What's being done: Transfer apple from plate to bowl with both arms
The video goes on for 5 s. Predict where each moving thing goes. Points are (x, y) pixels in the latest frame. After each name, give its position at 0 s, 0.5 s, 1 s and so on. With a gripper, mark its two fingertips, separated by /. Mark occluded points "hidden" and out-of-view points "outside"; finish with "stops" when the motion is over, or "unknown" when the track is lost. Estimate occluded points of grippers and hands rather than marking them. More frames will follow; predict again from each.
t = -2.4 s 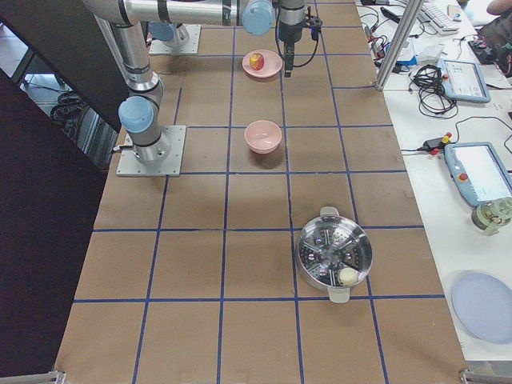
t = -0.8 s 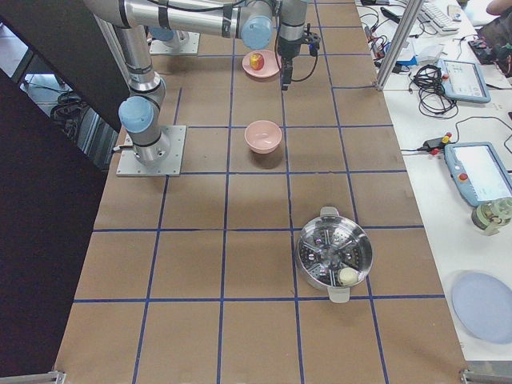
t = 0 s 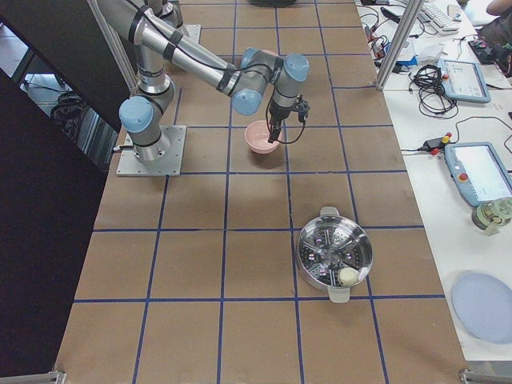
pink bowl: (263, 137) (264, 137) (265, 137) (267, 132) (268, 108) (267, 96) stops
left gripper: outside outside outside (264, 23)/(264, 17) (259, 45)/(259, 38) (257, 59)/(257, 51) (258, 65)/(258, 57) (258, 64)/(258, 58) (259, 62)/(259, 56) (259, 59)/(260, 53) (262, 57)/(262, 51)
right gripper: (271, 143)/(272, 136) (270, 145)/(271, 140) (269, 148)/(270, 143) (268, 144)/(269, 141) (269, 119)/(269, 116) (268, 107)/(268, 104) (265, 107)/(266, 103) (267, 110)/(267, 103) (274, 97)/(275, 90) (282, 83)/(282, 77) (287, 74)/(287, 68)

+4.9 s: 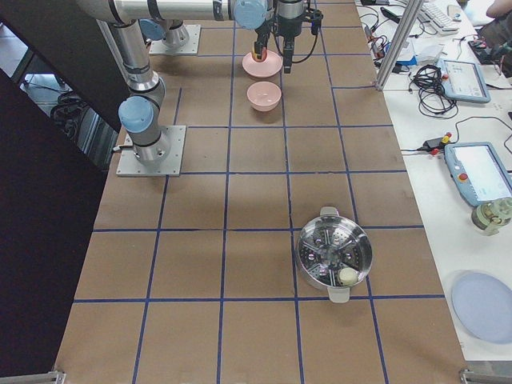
red and yellow apple: (259, 54) (264, 51) (265, 75) (266, 85) (267, 91) (268, 97) stops
left gripper: (259, 58)/(260, 52) (269, 55)/(269, 49) (272, 79)/(271, 73) (272, 81)/(272, 74) (272, 74)/(272, 67) (273, 68)/(273, 60) (278, 55)/(278, 48) (282, 45)/(282, 38) (283, 40)/(283, 34) stops
right gripper: (287, 74)/(287, 67) (286, 75)/(286, 69) (286, 85)/(286, 78) (285, 86)/(285, 79) (285, 84)/(285, 78) (284, 82)/(284, 76) (284, 77)/(284, 71) (285, 74)/(285, 67) stops

